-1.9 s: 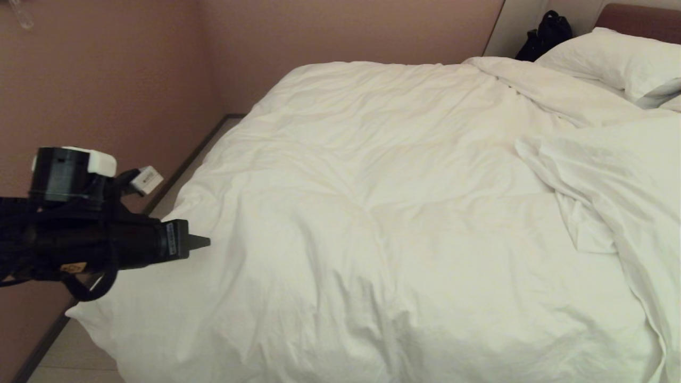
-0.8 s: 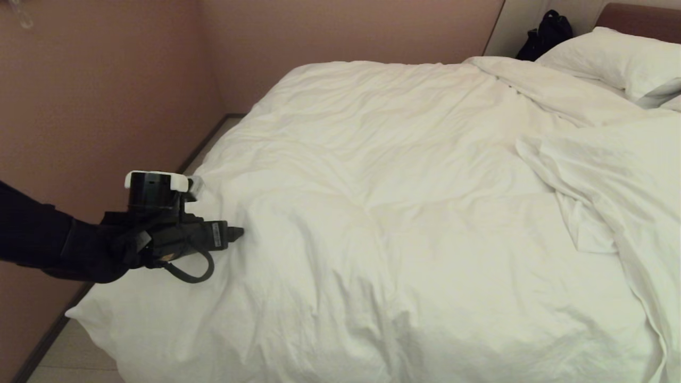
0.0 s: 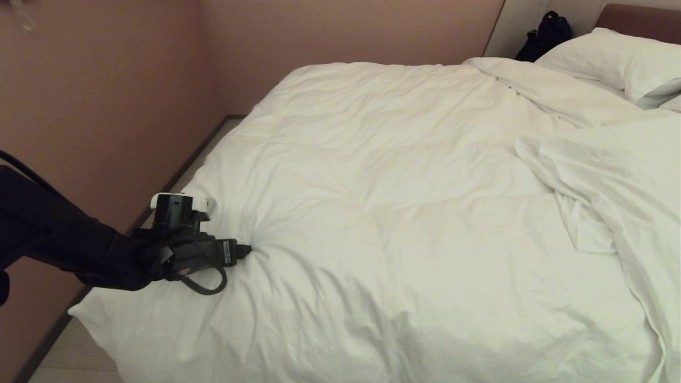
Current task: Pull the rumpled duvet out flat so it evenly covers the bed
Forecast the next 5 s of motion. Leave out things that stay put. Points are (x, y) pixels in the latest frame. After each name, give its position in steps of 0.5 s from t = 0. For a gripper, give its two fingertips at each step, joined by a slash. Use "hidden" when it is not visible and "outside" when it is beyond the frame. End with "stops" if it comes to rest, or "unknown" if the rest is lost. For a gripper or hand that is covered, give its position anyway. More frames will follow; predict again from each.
robot's left gripper: (208, 260)/(249, 257) (217, 262)/(240, 261) (212, 268)/(233, 266) (181, 279)/(204, 277) (183, 278)/(185, 278) (162, 253)/(164, 252) (110, 240)/(112, 239) (31, 257)/(33, 257) outside outside outside

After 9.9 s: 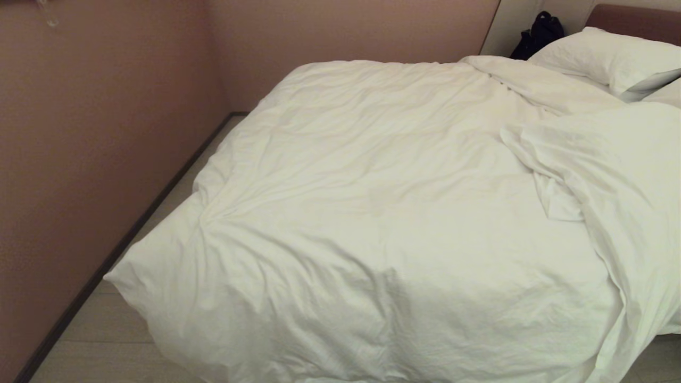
white duvet: (413, 221) (413, 221) (405, 221) (397, 221) (377, 220) (341, 219) (304, 219) (273, 220) (244, 221) (223, 222) (215, 222)

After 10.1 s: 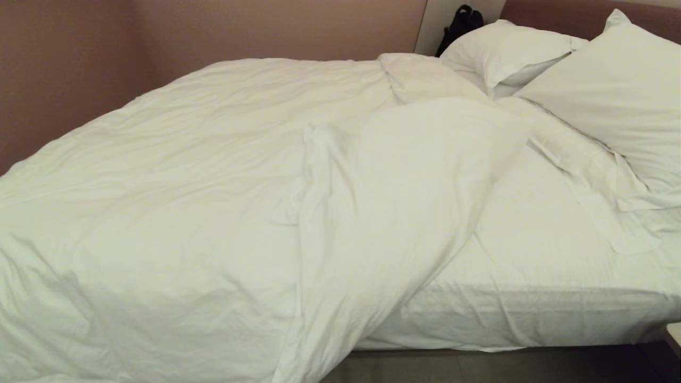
robot's right gripper: outside outside outside (653, 226)/(653, 226) (584, 202)/(584, 202) (551, 172)/(551, 172) (511, 165)/(511, 165) (466, 178)/(466, 178) (435, 189)/(435, 189) (420, 202)/(427, 199) (410, 203)/(440, 195)

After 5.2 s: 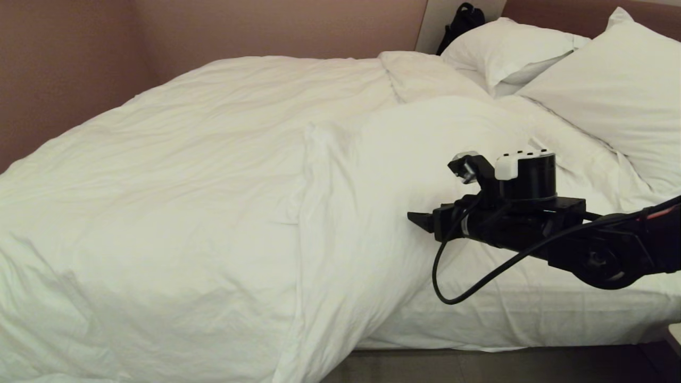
robot's right gripper: (405, 209)/(439, 198) (393, 231)/(430, 218) (387, 244)/(424, 231) (387, 249)/(422, 235) (395, 245)/(414, 238) (403, 242)/(407, 240) (407, 237)/(407, 237) (415, 234)/(415, 233) (426, 228)/(426, 228) (441, 242)/(441, 242) (450, 263)/(450, 263)

